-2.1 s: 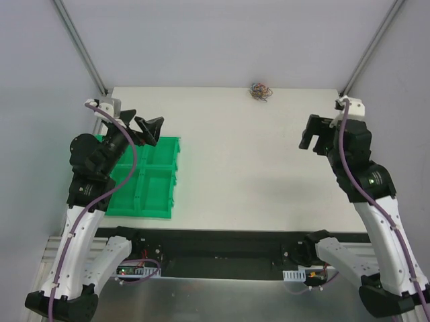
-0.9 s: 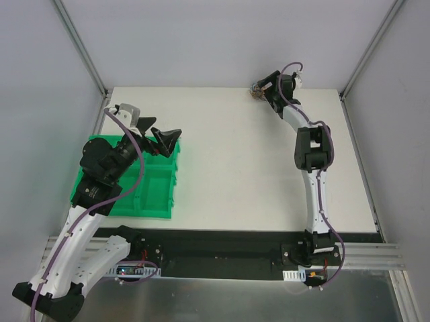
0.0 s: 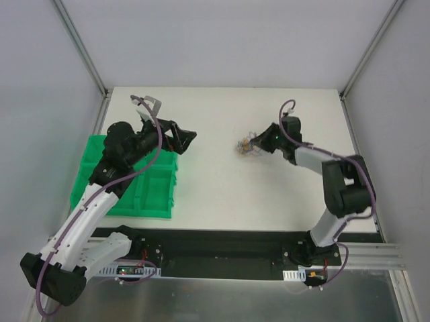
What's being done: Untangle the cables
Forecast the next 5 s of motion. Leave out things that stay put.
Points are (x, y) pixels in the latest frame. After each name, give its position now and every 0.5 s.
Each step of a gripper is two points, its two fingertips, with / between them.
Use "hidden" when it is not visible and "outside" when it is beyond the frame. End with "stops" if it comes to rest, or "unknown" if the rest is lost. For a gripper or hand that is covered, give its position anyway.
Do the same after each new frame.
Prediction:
multicolored tangled cable bundle: (247, 146) (240, 170) (234, 195) (234, 197) (239, 195) (253, 189) (245, 193) (243, 195) (241, 200) (238, 203) (235, 206)
thin dark cable: (248, 145) (241, 170) (235, 195) (236, 196) (242, 193) (255, 183) (247, 181) (240, 184) (239, 188) (235, 192) (230, 198)
thin yellow cable: (247, 146) (240, 170) (233, 195) (233, 197) (238, 195) (252, 190) (245, 193) (243, 196) (241, 200) (238, 203) (235, 206)
robot's left gripper: (175, 122)/(196, 132) (214, 149)/(225, 151) (236, 179)/(241, 181) (234, 190)/(240, 192) (238, 191)/(239, 191) (234, 174)/(240, 179) (216, 153)/(228, 169) (230, 166)/(235, 175) (237, 172)/(239, 176) (240, 175)/(240, 175) (236, 168)/(236, 168)
robot's right gripper: (251, 141)/(251, 141) (243, 175)/(254, 178) (249, 194)/(255, 194) (247, 195)/(250, 195) (266, 185)/(266, 185) (272, 180)/(272, 180) (261, 160)/(261, 160) (246, 169)/(246, 169) (242, 171)/(242, 171) (243, 170)/(246, 168) (239, 185)/(250, 181)

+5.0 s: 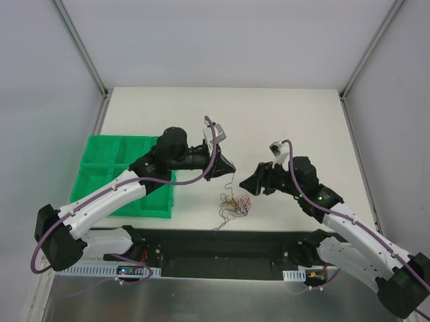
multicolored tangled cable bundle: (235, 206) (237, 199) (270, 183) (294, 178) (291, 172) (280, 168) (278, 166) (289, 124) (284, 95) (264, 160) (272, 169)
thin dark cable: (230, 199) (232, 184) (235, 138) (235, 121) (234, 133) (236, 152) (232, 154) (242, 155) (253, 161) (241, 173) (236, 181)
thin yellow cable: (234, 206) (237, 199) (270, 183) (294, 178) (290, 171) (278, 165) (277, 164) (289, 124) (286, 98) (266, 162) (272, 171)
robot's left gripper: (236, 168)/(236, 169) (244, 139)/(244, 139) (179, 69)/(180, 70) (170, 60)/(171, 60) (198, 81)/(199, 81) (220, 112)/(221, 112) (212, 119)/(213, 120) (190, 140)/(191, 140) (200, 140)/(201, 141) (206, 144)/(206, 144) (211, 154)/(212, 155)
robot's right gripper: (240, 184)/(251, 181) (228, 185)/(240, 184) (266, 176)/(276, 180) (294, 172)/(308, 182) (276, 171)/(294, 178) (265, 170)/(275, 186) (248, 151)/(251, 163) (266, 104)/(266, 104) (275, 153)/(275, 153) (280, 150)/(280, 150) (278, 144)/(278, 144)

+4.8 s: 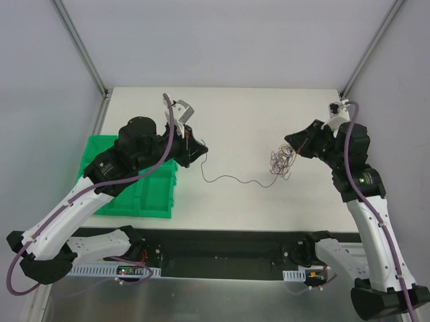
multicolored tangled cable bundle: (282, 161) (253, 184) (253, 184) (253, 184) (253, 184) (253, 184) (253, 184) (254, 179) (254, 171) (277, 174) (300, 167)
thin dark cable: (241, 172) (227, 199) (230, 203) (228, 197) (226, 191) (227, 190) (229, 189) (230, 187) (230, 184) (235, 184) (233, 168)
thin yellow cable: (282, 163) (254, 186) (254, 185) (254, 185) (254, 185) (254, 185) (254, 185) (254, 178) (253, 167) (275, 168) (298, 162)
robot's left gripper: (208, 147)/(208, 148) (212, 176)/(213, 177) (226, 182)/(227, 182) (232, 180)/(235, 183) (233, 182)/(239, 188) (238, 183)/(242, 188) (241, 181)/(242, 183) (239, 183)/(239, 183) (230, 185)/(230, 185) (228, 170)/(228, 171) (212, 144)/(213, 145)
robot's right gripper: (286, 138)/(286, 138) (248, 174)/(248, 174) (235, 173)/(235, 173) (232, 172)/(232, 172) (227, 174)/(227, 174) (228, 170)/(229, 173) (228, 169)/(229, 169) (224, 162)/(231, 170) (236, 154)/(245, 162) (274, 157)/(284, 167) (309, 151)/(322, 161)

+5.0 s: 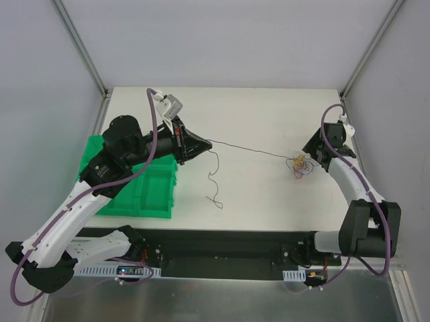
multicolored tangled cable bundle: (302, 166) (277, 180) (269, 186) (275, 184) (294, 177) (314, 177) (324, 177) (326, 177) (331, 177) (335, 177) (317, 174)
thin dark cable: (232, 166) (228, 180) (226, 186) (218, 183) (207, 169) (202, 158) (196, 149) (167, 143) (166, 132) (173, 113) (205, 138)
thin yellow cable: (299, 161) (266, 176) (257, 186) (262, 184) (276, 177) (289, 172) (292, 169) (268, 179) (269, 187) (271, 172) (261, 176)
robot's left gripper: (212, 144)/(212, 144) (223, 150)/(224, 150) (225, 165)/(225, 165) (219, 174)/(220, 174) (181, 147)/(181, 148) (171, 134)/(172, 134) (157, 112)/(157, 113) (114, 96)/(115, 97) (134, 73)/(135, 73) (116, 61)/(117, 62) (205, 86)/(205, 86)
robot's right gripper: (310, 150)/(324, 160) (287, 152)/(304, 161) (258, 180)/(272, 188) (251, 182)/(261, 192) (283, 173)/(285, 177) (307, 174)/(307, 174) (315, 175)/(315, 175) (321, 177)/(321, 177) (326, 178)/(326, 178) (330, 179)/(330, 179) (295, 157)/(308, 168)

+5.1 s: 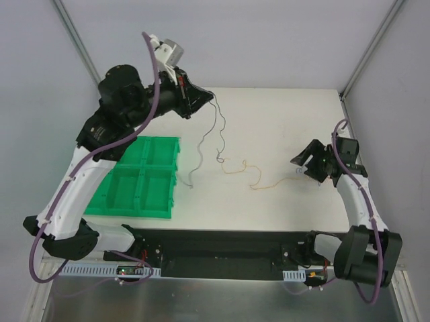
thin dark cable: (209, 142) (225, 143) (209, 158) (212, 165) (219, 168) (220, 163) (220, 163) (227, 167) (223, 176) (227, 177) (235, 180)
thin yellow cable: (259, 177) (258, 173) (255, 180) (258, 183) (261, 184) (285, 182) (300, 184) (297, 188) (297, 189) stops
robot's left gripper: (212, 93)/(213, 93) (217, 109)/(217, 110) (208, 116)/(209, 116) (211, 123)/(211, 124) (212, 127)/(212, 128) (197, 127)/(198, 128) (206, 123)/(207, 123) (219, 142)/(220, 142) (220, 162)/(221, 162) (232, 176)/(239, 178) (229, 173)/(246, 180)
robot's right gripper: (292, 161)/(305, 171) (256, 180)/(270, 182) (249, 169)/(263, 172) (231, 166)/(241, 171) (225, 175)/(228, 177) (275, 164)/(275, 164) (297, 168)/(298, 169) (284, 172)/(293, 176) (282, 173)/(293, 178) (282, 173)/(293, 179) (281, 178)/(293, 183)

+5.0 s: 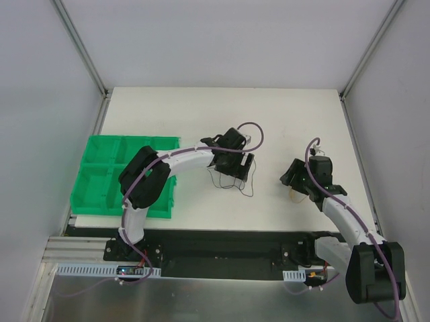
thin dark cable: (235, 180) (235, 181) (238, 184) (214, 177) (178, 146) (169, 175) (148, 161) (152, 176) (161, 171) (156, 183) (151, 195)
robot's left gripper: (230, 173)/(246, 180) (235, 175)/(247, 180) (234, 178)/(234, 178) (220, 156)/(220, 156) (164, 139)/(164, 139) (149, 153)/(150, 153) (127, 144)/(128, 144) (152, 156)/(153, 156) (165, 153)/(165, 153) (152, 178)/(153, 177) (155, 186)/(156, 185)

